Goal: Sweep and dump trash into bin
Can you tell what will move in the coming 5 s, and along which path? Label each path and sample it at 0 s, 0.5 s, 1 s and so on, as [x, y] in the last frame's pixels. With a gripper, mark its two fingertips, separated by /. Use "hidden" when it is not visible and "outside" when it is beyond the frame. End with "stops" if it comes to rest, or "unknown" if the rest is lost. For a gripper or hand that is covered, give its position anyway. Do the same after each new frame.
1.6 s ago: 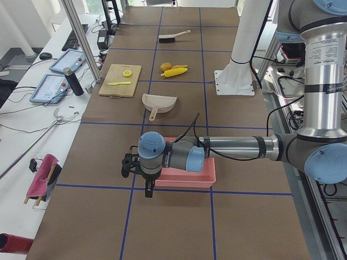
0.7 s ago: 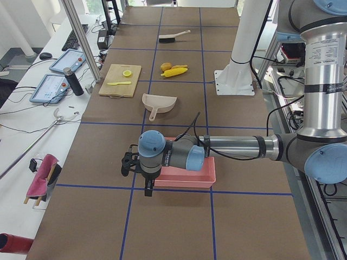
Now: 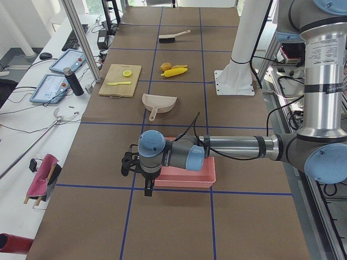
hand brush with black bristles: [171, 37] [171, 37] [171, 37] [171, 37] [171, 37] [171, 37] [170, 35] [170, 34] [173, 43] [174, 49] [172, 52]
robot's left gripper: [149, 191]/[152, 172] [150, 192]/[153, 172] [148, 187]/[151, 168] [143, 158]/[149, 141] [136, 129]/[147, 116] [145, 114]/[160, 108] [147, 104]/[163, 102] [146, 106]/[161, 105] [146, 114]/[161, 114] [149, 114]/[162, 114] [155, 115]/[160, 115]
robot's right gripper: [174, 8]/[174, 3] [178, 23]/[177, 17] [182, 30]/[181, 24] [184, 36]/[183, 29] [185, 38]/[185, 33] [185, 38]/[184, 36] [183, 37]/[182, 35] [185, 35]/[185, 34] [190, 44]/[190, 43] [190, 52]/[190, 50] [188, 57]/[188, 56]

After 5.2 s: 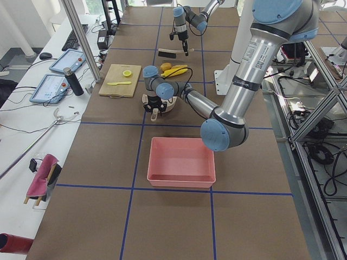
beige dustpan: [159, 104] [162, 96] [165, 88] [168, 85] [170, 85] stops
hand brush with black bristles: [172, 53] [175, 56] [177, 60] [177, 61] [176, 62] [175, 62] [174, 62] [172, 62] [170, 59] [167, 53] [164, 48]
brown potato: [166, 67] hidden hidden hidden [164, 70] [163, 70] stops
robot's left gripper: [157, 114]/[158, 114] [156, 103]/[156, 103] [163, 95]/[163, 95] [168, 94]/[168, 94] [169, 94]/[169, 94] [170, 95]/[170, 95] [171, 96]/[171, 96] [172, 97]/[172, 97] [173, 96]/[173, 96] stops
robot's right gripper: [188, 58]/[188, 57] [191, 61]/[191, 60] [193, 64]/[193, 62] [193, 65]/[193, 64] [192, 66]/[192, 65] [191, 66]/[192, 65] [189, 67]/[189, 66] [187, 68]/[187, 67] [183, 65]/[183, 64] [179, 54]/[180, 54] [180, 54]/[180, 53]

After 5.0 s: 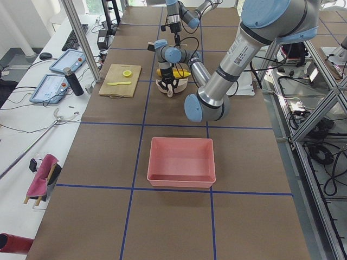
hand brush with black bristles: [164, 47] [167, 50] [171, 56] [174, 61] [174, 65] [174, 70] [175, 69] [175, 64] [173, 62] [169, 60] [165, 59]
yellow corn cob: [178, 74] [178, 74] [178, 74] [178, 75] [178, 78] [178, 81] [177, 82] stops
tan ginger root: [178, 70] [178, 70] [178, 70] [178, 71] [176, 74] [174, 76] [173, 77] [173, 77] [172, 77] stops
robot's right gripper: [180, 54]/[180, 53] [182, 56]/[181, 55] [187, 61]/[187, 61] [192, 62]/[192, 62] [197, 67]/[196, 67] [194, 75]/[194, 75] [193, 78]/[192, 78] [192, 73]/[192, 74] [192, 68]/[192, 68] [183, 58]/[183, 58] [179, 57]/[178, 58]

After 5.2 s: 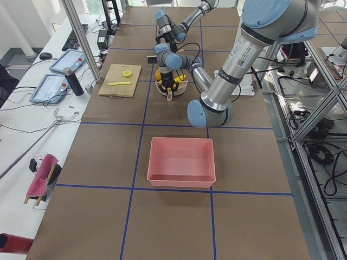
beige dustpan: [171, 88] [171, 88] [171, 88] [170, 88] [169, 87] [167, 85] [164, 83] [161, 82] [154, 82] [150, 84] [152, 92]
hand brush with black bristles: [163, 58] [166, 63] [169, 67] [172, 71] [175, 72] [175, 71] [172, 67] [167, 59] [161, 48] [157, 39] [161, 38]
brown potato: [160, 75] [160, 77] [160, 78] [160, 80] [159, 82] [157, 82] [155, 79] [152, 78] [145, 78] [142, 80] [144, 88]
tan ginger root: [170, 78] [170, 79] [169, 80] [169, 80] [167, 81] [165, 81] [162, 79] [159, 78] [153, 78] [149, 80] [152, 88]
robot's left gripper: [171, 97]/[171, 97] [171, 97]/[171, 97] [171, 97]/[171, 97] [170, 97]/[170, 97] [169, 97]/[169, 97] [167, 96]/[167, 96] [166, 94]/[166, 94] [164, 93]/[164, 93] [157, 94]/[157, 94] [156, 96]/[156, 96] [162, 102]/[162, 102]
robot's right gripper: [179, 59]/[178, 60] [181, 64]/[180, 65] [184, 68]/[183, 68] [188, 73]/[187, 73] [193, 76]/[192, 76] [195, 78]/[195, 78] [193, 75]/[192, 75] [186, 66]/[185, 66] [175, 52]/[175, 52] [174, 42]/[174, 42] [180, 40]/[181, 40]

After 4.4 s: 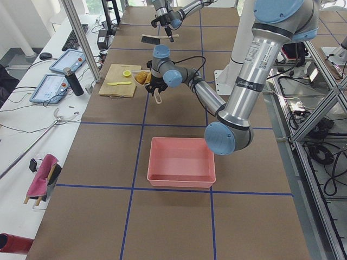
beige dustpan: [149, 82] [151, 90] [153, 98] [155, 107] [161, 117] [169, 131] [176, 144] [184, 157] [189, 166] [193, 170] [197, 170]
hand brush with black bristles: [156, 40] [160, 38] [164, 37] [169, 35] [170, 35] stops
yellow corn cob: hidden hidden hidden [164, 103] [170, 114] [178, 127] [186, 140] [193, 151] [198, 159] [195, 161] [185, 160]
brown potato: [141, 78] [143, 86] [146, 94] [148, 102] [154, 113] [162, 127] [169, 141] [176, 153] [181, 159] [177, 162] [168, 161]
tan ginger root: [149, 78] [152, 86] [155, 94] [158, 102] [163, 114] [171, 127] [179, 140] [187, 151] [191, 157] [192, 161] [189, 165]
robot's left gripper: [155, 95]/[155, 95] [161, 100]/[161, 100] [164, 112]/[164, 112] [171, 125]/[171, 125] [181, 137]/[181, 137] [189, 152]/[189, 152] [196, 163]/[196, 163] [204, 170]/[204, 170] [211, 176]/[211, 176] [215, 167]/[215, 167] [220, 164]/[220, 164]
robot's right gripper: [173, 43]/[173, 44] [178, 41]/[179, 41] [182, 39]/[184, 39] [181, 38]/[182, 37] [182, 38]/[183, 38] [183, 40]/[184, 40] [183, 41]/[185, 40] [182, 41]/[185, 40] [180, 40]/[185, 38] [175, 33]/[180, 32] [168, 19]/[174, 20]

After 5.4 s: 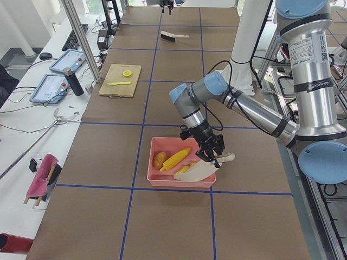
beige dustpan: [201, 170] [191, 167] [182, 164] [169, 145] [152, 113] [158, 94] [168, 89] [172, 91] [177, 93] [181, 94] [182, 94]
robot's left gripper: [221, 165]/[221, 165] [223, 166]/[223, 166] [215, 166]/[215, 166] [193, 148]/[193, 148] [169, 120]/[169, 120] [167, 106]/[167, 106] [174, 102]/[174, 102] [182, 110]/[182, 110] [181, 111]/[181, 111] [183, 104]/[183, 104] [183, 102]/[183, 102]
robot's right gripper: [164, 15]/[171, 16] [164, 11]/[168, 13] [165, 12]/[165, 14] [164, 16]/[164, 16] [165, 17]/[165, 14] [169, 14]/[169, 9] [171, 12]/[171, 6] [171, 10]/[171, 5] [172, 7]/[173, 2] [173, 8]/[174, 3] [175, 6]/[176, 2]

